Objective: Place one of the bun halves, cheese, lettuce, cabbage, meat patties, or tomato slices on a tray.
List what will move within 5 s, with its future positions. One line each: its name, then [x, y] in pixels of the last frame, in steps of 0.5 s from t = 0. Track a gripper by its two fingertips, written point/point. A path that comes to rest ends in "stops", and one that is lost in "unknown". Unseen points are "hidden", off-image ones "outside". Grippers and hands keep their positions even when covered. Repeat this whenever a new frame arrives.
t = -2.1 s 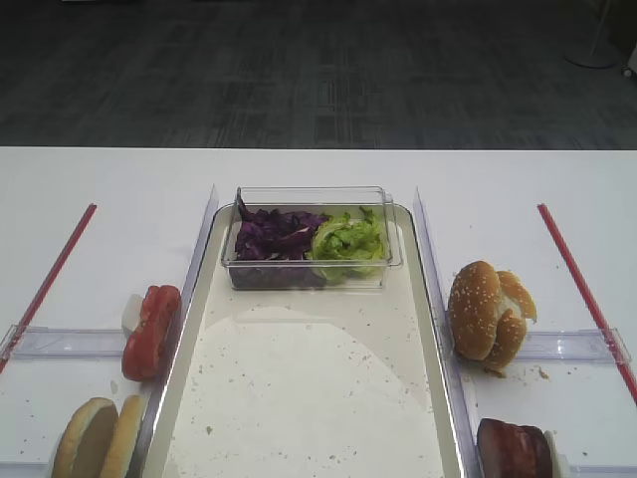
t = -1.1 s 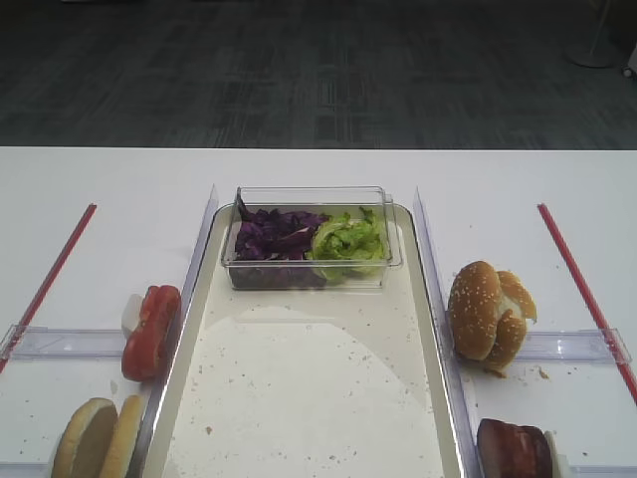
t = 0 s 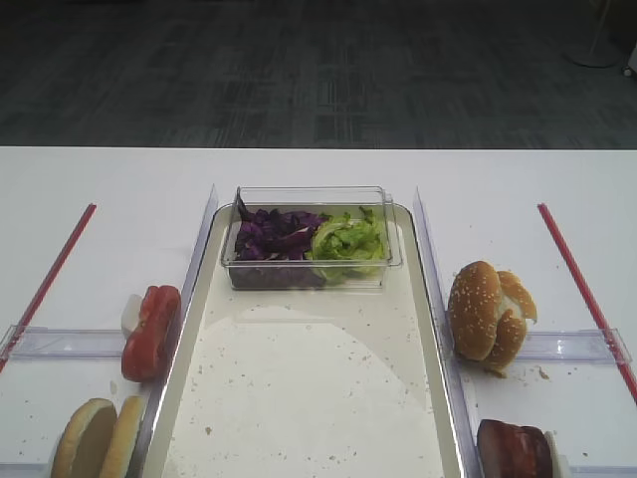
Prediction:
plain bun half: [121, 444] [121, 444] [121, 444] [121, 444] [121, 444] [121, 444] [121, 444] [121, 443] [121, 442] [132, 390] [143, 355]
robot's left gripper: outside outside outside outside [25, 464]/[91, 474] [102, 447]/[168, 454] [108, 465]/[170, 475] [113, 457]/[142, 462] [119, 452]/[126, 453] [132, 367]/[139, 368] [142, 331]/[149, 332]

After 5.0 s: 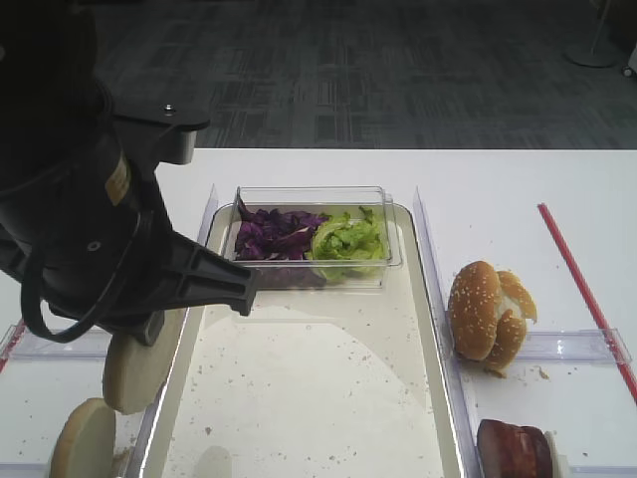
plain bun half: [143, 355] [142, 334] [151, 302] [213, 296] [274, 290] [319, 294] [328, 328] [330, 365] [326, 376] stops
robot's left gripper: [142, 331]/[149, 332] [141, 314]/[147, 314] [150, 288]/[156, 288] [191, 288]/[196, 289] [268, 279]/[272, 279] [322, 272]/[326, 271] [323, 318]/[327, 317] [326, 358]/[335, 356] [270, 359]/[326, 353] [270, 358]/[326, 352] [274, 316]/[332, 308]

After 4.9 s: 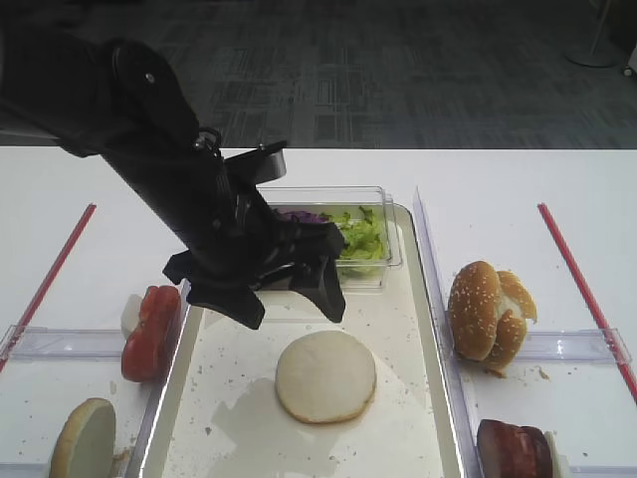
robot's left gripper: [274, 324]/[331, 318] [265, 293]/[326, 285] [171, 305]/[235, 311] [129, 301]/[194, 314] [17, 276]/[86, 279] outside/[8, 272] outside outside outside stops

